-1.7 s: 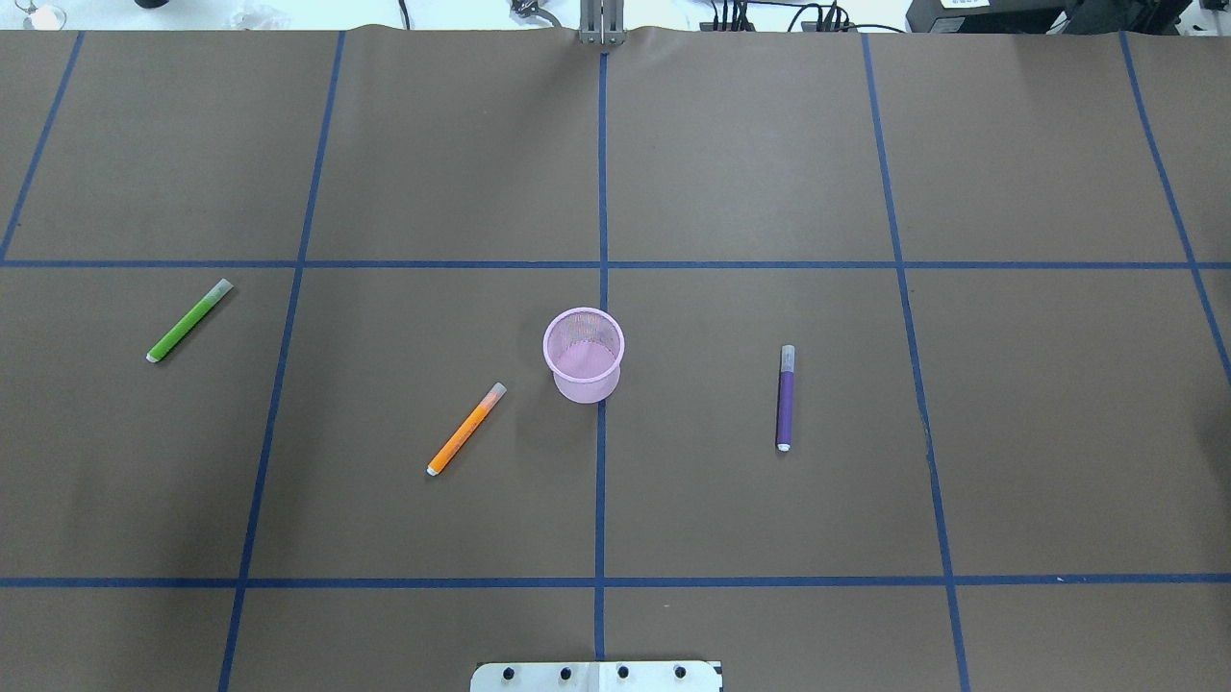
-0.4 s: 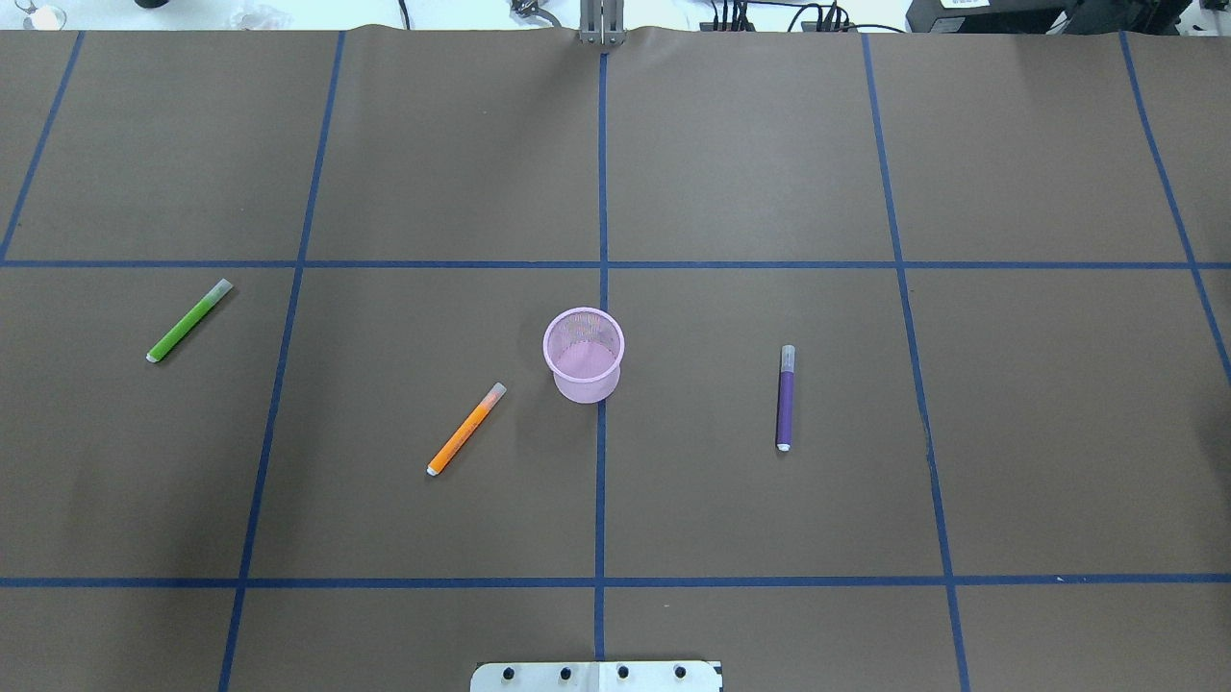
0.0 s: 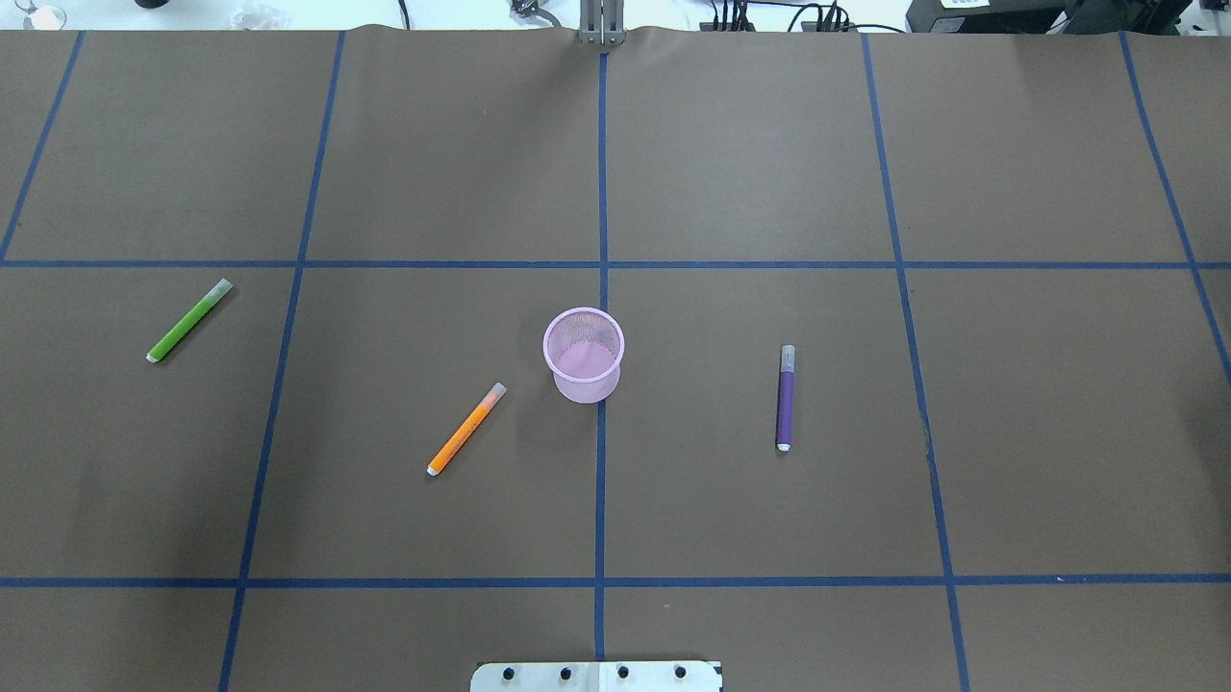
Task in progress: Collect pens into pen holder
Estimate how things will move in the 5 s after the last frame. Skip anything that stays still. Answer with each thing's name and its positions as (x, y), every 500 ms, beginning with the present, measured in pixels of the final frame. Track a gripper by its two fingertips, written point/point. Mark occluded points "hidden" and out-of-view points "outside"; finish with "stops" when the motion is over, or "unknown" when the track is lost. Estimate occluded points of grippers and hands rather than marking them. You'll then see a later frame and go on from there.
yellow pen: hidden hidden (1195, 307) (980, 276) (766, 245) (665, 249) (610, 259) (585, 296) hidden hidden (593, 355)
robot's left gripper: outside outside outside outside/(55, 237) (32, 210)/(95, 230) (39, 212)/(102, 233) (40, 211)/(103, 233) (41, 211)/(104, 232) (47, 213)/(110, 234) (72, 241)/(134, 263) (135, 278)/(191, 304)
robot's right gripper: outside outside (1120, 259)/(1132, 263) (902, 221)/(915, 227) (739, 215)/(754, 220) (640, 233)/(655, 237) (591, 223)/(607, 225) (585, 273)/(601, 273) (585, 289)/(604, 289) (555, 278)/(627, 281) (674, 247)/(743, 256)

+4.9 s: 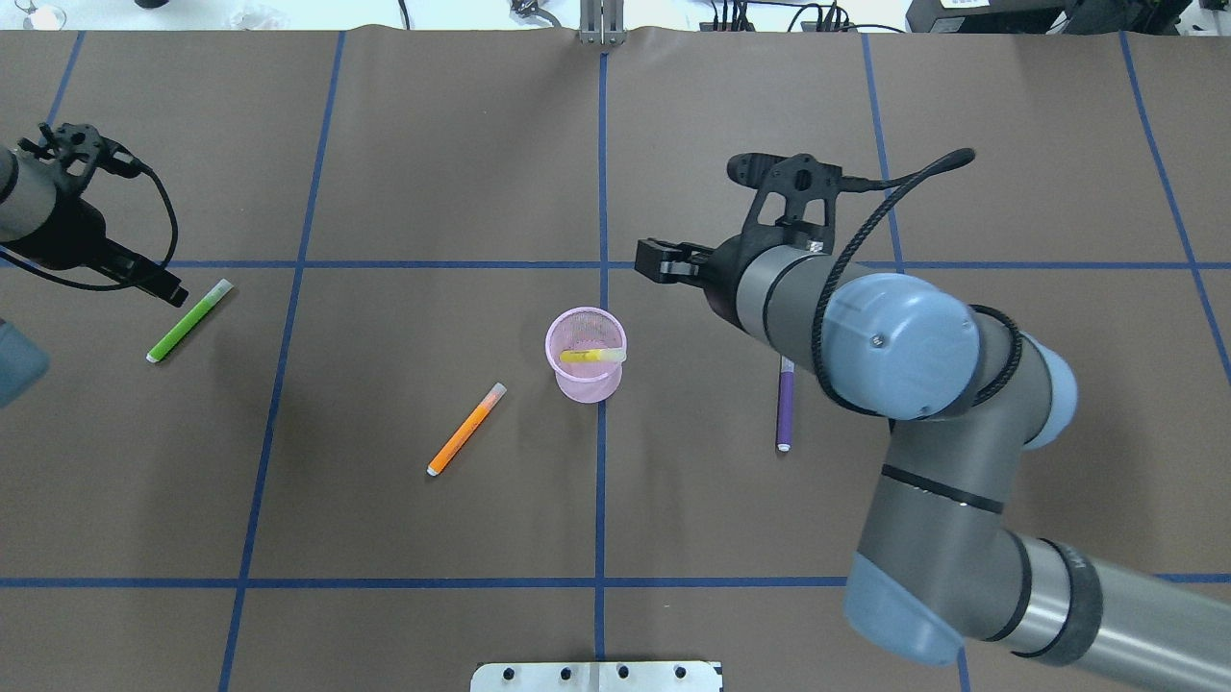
green pen: (190, 321) (190, 321) (190, 321) (190, 321) (190, 321) (194, 319) (212, 309) (231, 299) (321, 281) (446, 258) (556, 243)
robot's left gripper: (124, 273)/(181, 299) (173, 301)/(222, 330) (181, 281)/(224, 315) (183, 284)/(219, 312) (190, 291)/(218, 313) (195, 296)/(216, 313) (195, 299)/(213, 313) (217, 295)/(226, 301) (336, 234)/(346, 240) (464, 208)/(474, 216) (567, 229)/(580, 237)
robot's right gripper: (654, 249)/(724, 257) (786, 237)/(851, 252) (892, 223)/(963, 244) (970, 221)/(1041, 244) (987, 221)/(1057, 245) (984, 218)/(1053, 242) (982, 215)/(1052, 240) (979, 203)/(1048, 229) (957, 201)/(1028, 223) (897, 227)/(968, 247) (872, 230)/(942, 252)

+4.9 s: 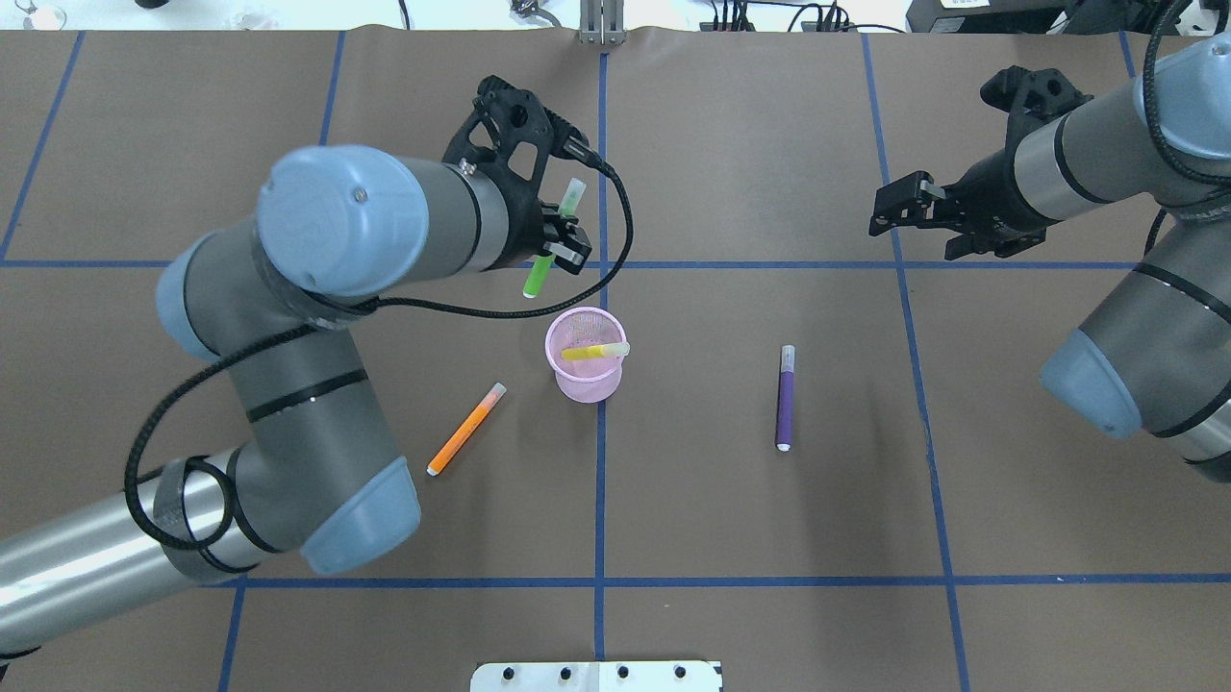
green pen: (554, 238) (571, 271) (588, 304) (586, 324) (585, 336) stops
robot's left gripper: (557, 219)/(570, 227) (585, 274)/(599, 281) (591, 283)/(604, 290) (592, 288)/(606, 295) (571, 278)/(620, 297) (513, 240)/(589, 255) (474, 246)/(550, 247) (463, 251)/(541, 250) (458, 254)/(537, 253) (451, 259)/(529, 257) (444, 262)/(521, 261)
robot's right gripper: (874, 230)/(944, 252) (869, 231)/(938, 254) (869, 233)/(939, 255) (858, 247)/(927, 270) (820, 290)/(888, 313) (758, 318)/(824, 343) (759, 338)/(825, 361) (755, 354)/(814, 374) (762, 379)/(804, 393) (770, 386)/(807, 399) (771, 387)/(803, 398)

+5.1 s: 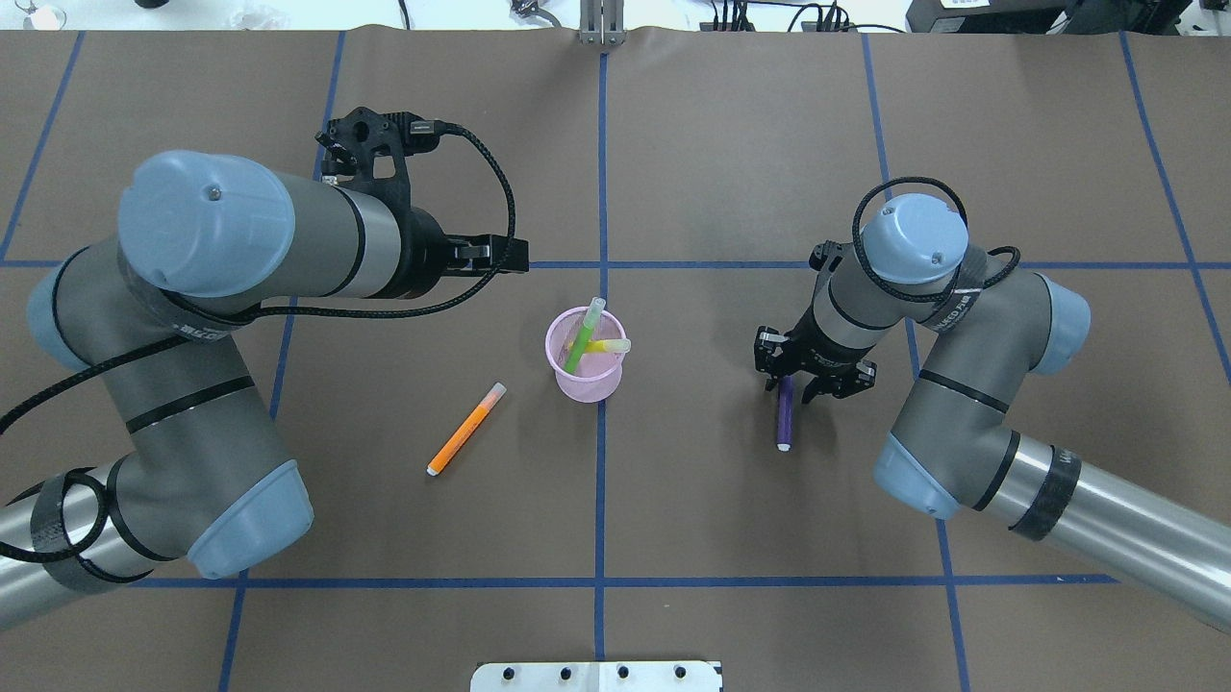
purple pen: (785, 398) (781, 396) (754, 358) (723, 315) (692, 271) (633, 289) (591, 319) hidden hidden hidden (573, 346)
robot's left gripper: (442, 263)/(520, 262) (440, 264)/(518, 263) (429, 268)/(507, 268) (369, 291)/(446, 299) (320, 302)/(396, 316) (317, 304)/(392, 320) (316, 305)/(391, 320) (318, 309)/(392, 324) (330, 312)/(403, 328) (357, 329)/(430, 349) (385, 344)/(445, 374)
robot's right gripper: (771, 387)/(803, 398) (778, 389)/(789, 393) (770, 355)/(782, 359) (730, 281)/(742, 286) (662, 255)/(675, 259) (619, 277)/(632, 279) (588, 298)/(602, 300) (588, 286)/(602, 288) (585, 292)/(615, 297) (590, 288)/(671, 301) (695, 246)/(773, 262)

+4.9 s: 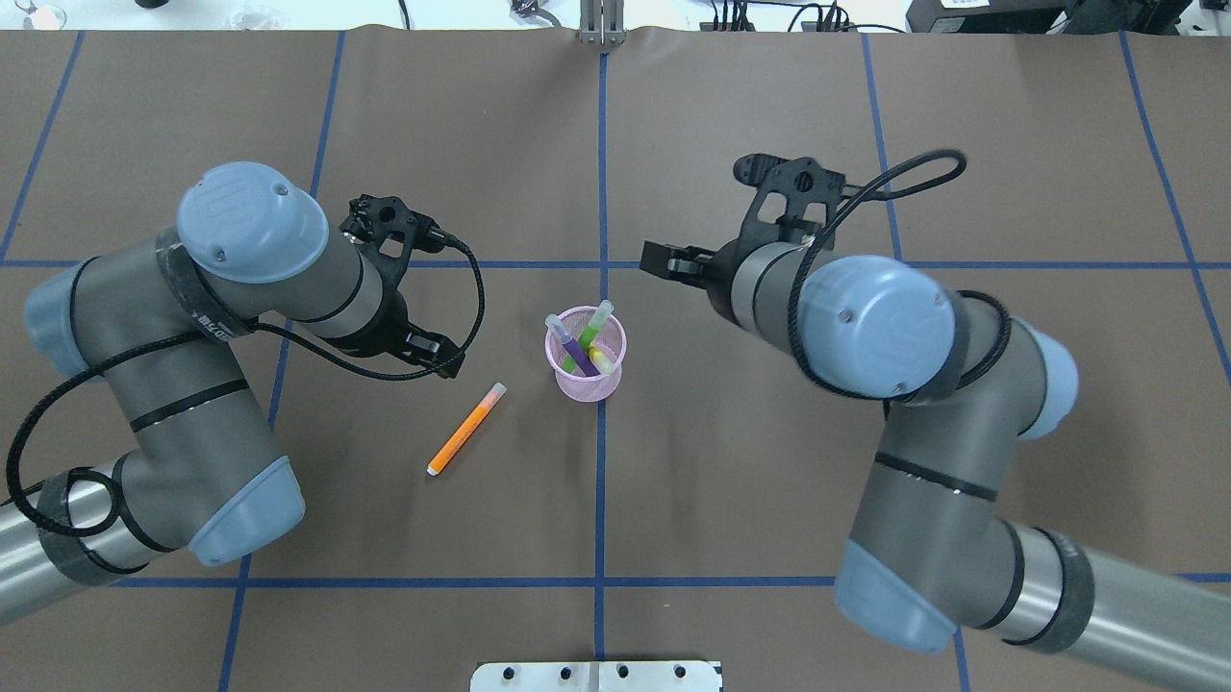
orange pen: (465, 429) (465, 429) (465, 429) (465, 429) (465, 429) (465, 429) (465, 429) (465, 428) (462, 420) (460, 376) (476, 331)
robot's left gripper: (382, 343)/(446, 371) (424, 349)/(472, 383) (441, 364)/(490, 399) (450, 392)/(494, 425) (455, 400)/(489, 426) (458, 403)/(486, 424) (458, 403)/(486, 425) (461, 406)/(484, 423) (467, 409)/(476, 415) (466, 362)/(476, 368) (474, 318)/(484, 325)
robot's right gripper: (678, 251)/(756, 268) (791, 229)/(869, 242) (862, 232)/(939, 240) (897, 216)/(972, 223) (909, 211)/(984, 218) (909, 210)/(984, 217) (909, 209)/(984, 216) (910, 209)/(985, 216) (911, 209)/(986, 216) (914, 205)/(989, 213) (917, 201)/(992, 209)

